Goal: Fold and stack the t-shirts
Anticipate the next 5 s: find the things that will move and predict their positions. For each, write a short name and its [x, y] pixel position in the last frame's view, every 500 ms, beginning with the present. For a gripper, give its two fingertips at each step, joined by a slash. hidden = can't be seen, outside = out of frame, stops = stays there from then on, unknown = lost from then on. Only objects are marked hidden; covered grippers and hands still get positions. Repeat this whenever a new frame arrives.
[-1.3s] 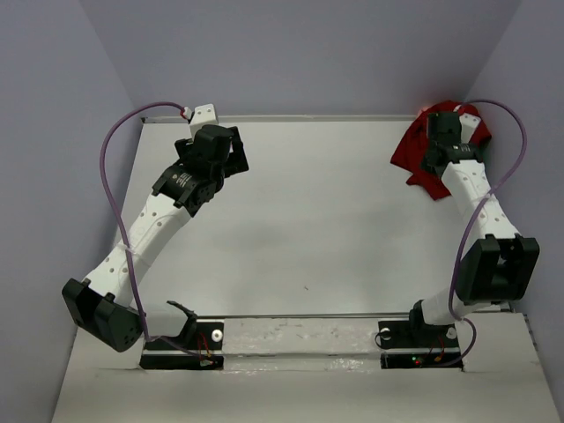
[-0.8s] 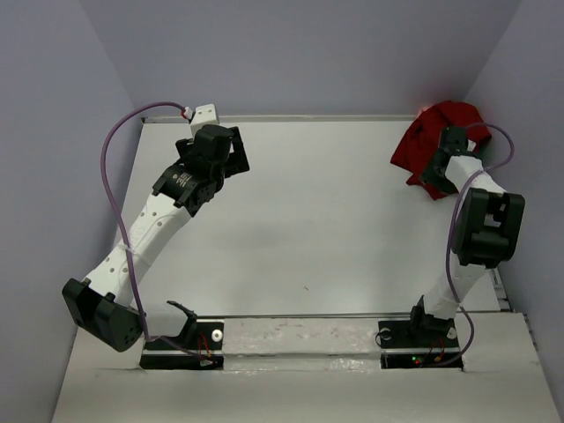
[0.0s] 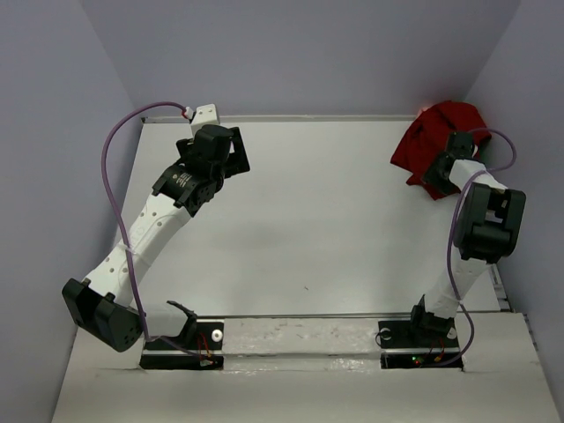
red t-shirt: [438, 146] [439, 144] [441, 142] [442, 140] [419, 135] [349, 166] [350, 163] [396, 159] [409, 178] [353, 179] [331, 176]
robot's left gripper: [207, 164]/[239, 157] [207, 164]/[239, 157] [207, 164]/[239, 157] [210, 171]/[241, 165] [207, 172]/[238, 165] [167, 160]/[199, 143] [155, 159]/[188, 141] [170, 161]/[203, 145] [175, 162]/[208, 147] [177, 166]/[210, 152] [177, 168]/[210, 155]
robot's right gripper: [428, 183]/[439, 190] [427, 188]/[434, 192] [432, 186]/[432, 186] [463, 63]/[463, 63] [440, 26]/[440, 26] [384, 39]/[384, 39] [362, 49]/[362, 49] outside outside [337, 36]/[337, 36] [348, 76]/[364, 71]

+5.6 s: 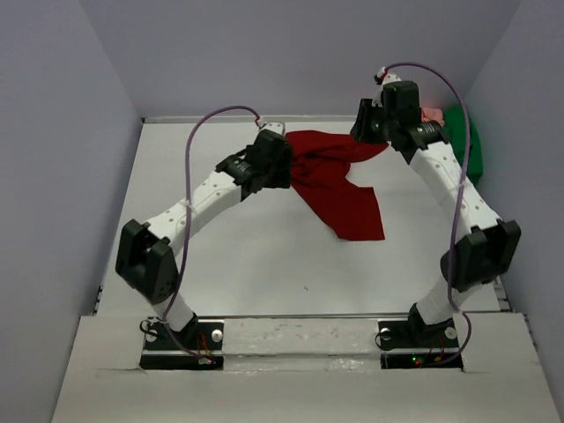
red t-shirt: [333, 179] [333, 179] [333, 179] [333, 179] [333, 179] [333, 179] [331, 181] [314, 190] [309, 194] [310, 194] [314, 193]
robot's left gripper: [263, 175]/[284, 177] [290, 150]/[314, 152] [290, 163]/[304, 164] [285, 158]/[304, 159] [303, 170]/[317, 170] [307, 168]/[315, 168] [299, 171]/[299, 171] [275, 134]/[275, 134] [275, 140]/[275, 140] stops
robot's right gripper: [352, 131]/[360, 132] [352, 177]/[369, 178] [368, 166]/[383, 169] [371, 194]/[384, 197] [373, 186]/[386, 189] [374, 189]/[386, 192] [376, 197]/[389, 201] [377, 215]/[398, 222] [375, 223]/[395, 230] [377, 218]/[392, 223] [388, 217]/[388, 217]

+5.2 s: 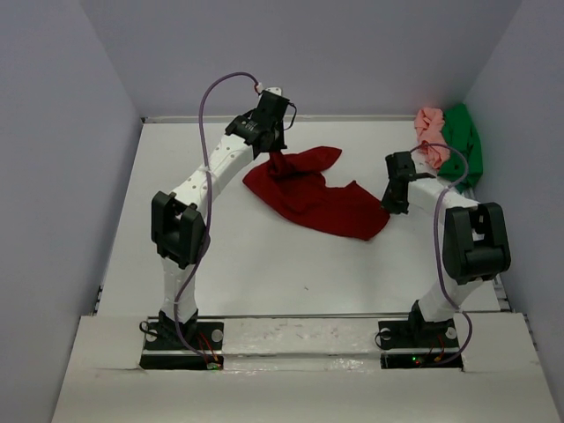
red t-shirt: [316, 192] [322, 154] [320, 147] [316, 141] [336, 168] [319, 194] [328, 166] [344, 139] [319, 201] [316, 181] [304, 159]
robot's left gripper: [275, 146]/[275, 146] [254, 112]/[254, 112] [203, 98]/[203, 98] [140, 90]/[140, 90] [62, 109]/[62, 109] [105, 101]/[105, 101] [169, 89]/[169, 89] [72, 118]/[72, 118] [94, 104]/[94, 104] [194, 99]/[194, 99] [186, 111]/[186, 111]
robot's right gripper: [391, 210]/[391, 210] [424, 104]/[424, 104] [475, 65]/[475, 65] [560, 36]/[560, 36] outside outside [486, 29]/[486, 29] outside outside [434, 40]/[434, 40] [398, 80]/[398, 80]

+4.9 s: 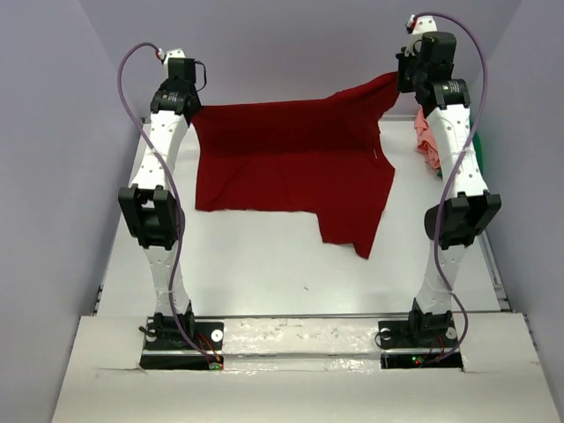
red t-shirt: [304, 159] [301, 160] [320, 162] [332, 177] [327, 219] [327, 183] [323, 96] [315, 191] [320, 266] [297, 158] [299, 41]
robot's left gripper: [187, 108]/[187, 108] [193, 113]/[193, 113] [192, 69]/[192, 69] [82, 139]/[82, 139] [115, 119]/[115, 119] [188, 74]/[188, 74] [178, 66]/[178, 66] outside [97, 43]/[97, 43] [184, 27]/[184, 27] outside
robot's right gripper: [402, 75]/[402, 75] [393, 88]/[393, 88] [468, 42]/[468, 42] [549, 82]/[549, 82] [547, 78]/[547, 78] [405, 33]/[405, 33] [403, 35]/[403, 35] outside [562, 46]/[562, 46] outside outside

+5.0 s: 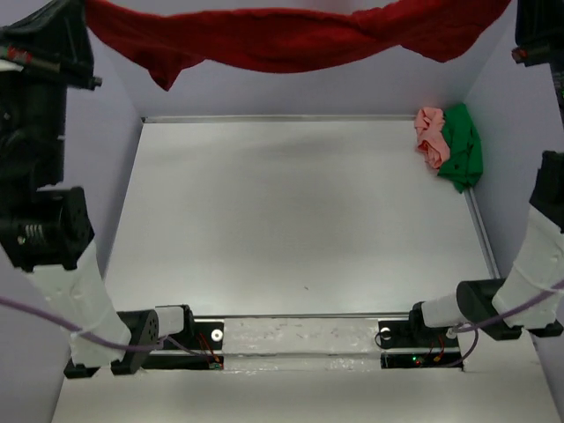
red t-shirt: [300, 34] [296, 130] [322, 143] [315, 207] [298, 153] [321, 64] [313, 93] [302, 153] [303, 174] [304, 185] [303, 187]
robot's left gripper: outside [178, 104]/[178, 104] [39, 116]/[39, 116] [115, 57]/[115, 57] outside outside [187, 68]/[187, 68] [230, 147]/[230, 147] [206, 192]/[206, 192] [194, 223]/[194, 223] [187, 241]/[187, 241]
robot's right gripper: outside [427, 80]/[427, 80] outside [530, 69]/[530, 69] outside outside [405, 65]/[405, 65] [381, 140]/[381, 140] [396, 199]/[396, 199] [411, 222]/[411, 222] [414, 223]/[414, 223]

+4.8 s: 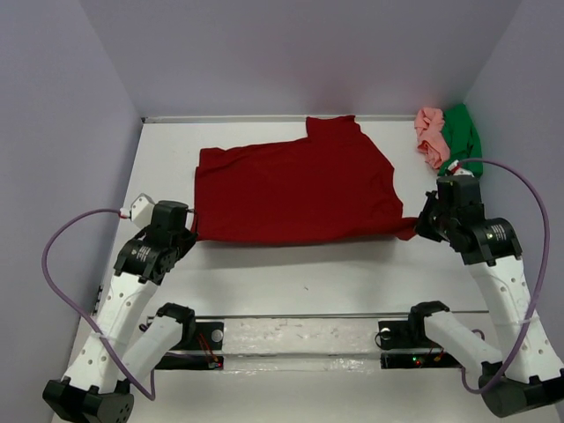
robot's left gripper: [188, 237]/[188, 237] [187, 241]/[187, 241] [194, 231]/[194, 231] [196, 229]/[196, 229] [192, 225]/[192, 225] [188, 220]/[188, 220] [193, 215]/[193, 215] [182, 222]/[204, 207] [178, 217]/[200, 201] stops
robot's right gripper: [416, 223]/[416, 223] [413, 221]/[413, 221] [406, 213]/[406, 213] [404, 207]/[404, 207] [399, 192]/[399, 192] [397, 183]/[397, 183] [395, 186]/[395, 186] [391, 184]/[391, 184] [386, 184]/[386, 184] [393, 187]/[393, 187] [390, 169]/[390, 169]

